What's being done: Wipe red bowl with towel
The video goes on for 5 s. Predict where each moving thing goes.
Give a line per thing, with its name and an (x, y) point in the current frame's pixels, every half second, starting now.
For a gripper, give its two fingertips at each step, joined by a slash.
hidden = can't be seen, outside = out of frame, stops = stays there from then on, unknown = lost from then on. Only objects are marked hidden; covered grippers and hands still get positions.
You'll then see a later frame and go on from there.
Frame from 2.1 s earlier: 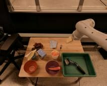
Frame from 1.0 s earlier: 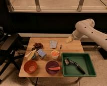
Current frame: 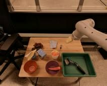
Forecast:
gray towel: (53, 44) (53, 44) (53, 44) (53, 44) (53, 44) (53, 44) (53, 44) (53, 44) (53, 44) (52, 43) (52, 43)
robot's right gripper: (68, 43)/(79, 40) (66, 42)/(77, 39) (59, 40)/(69, 38) (58, 40)/(68, 38) (53, 41)/(62, 39) (50, 43)/(59, 40) (51, 43)/(59, 41) (51, 43)/(59, 42) (51, 46)/(59, 44) (53, 46)/(56, 45) (53, 44)/(54, 44)

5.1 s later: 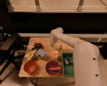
gray towel: (51, 43) (50, 44) (48, 46) (45, 49) (39, 52) (35, 54) (31, 58) (27, 62) (27, 64) (28, 66) (29, 64)
robot's right gripper: (53, 44)/(53, 44) (51, 48)/(51, 48) (50, 49)/(51, 49) (48, 50)/(48, 50) (40, 54)/(41, 54) (40, 54)/(40, 54) (32, 59)/(33, 58) (30, 61)/(30, 60) (30, 64)/(30, 63) (31, 68)/(31, 67) (32, 64)/(32, 64)

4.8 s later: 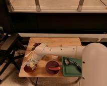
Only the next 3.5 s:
gray towel: (30, 65) (27, 63) (27, 68) (30, 66) (28, 66) (27, 65) (29, 63) (30, 61)
robot's right gripper: (32, 66)/(33, 65) (29, 64)/(29, 64) (28, 70)/(28, 69) (33, 66)/(33, 66) (31, 63)/(31, 63) (28, 68)/(29, 67) (33, 67)/(33, 67) (32, 62)/(32, 62)

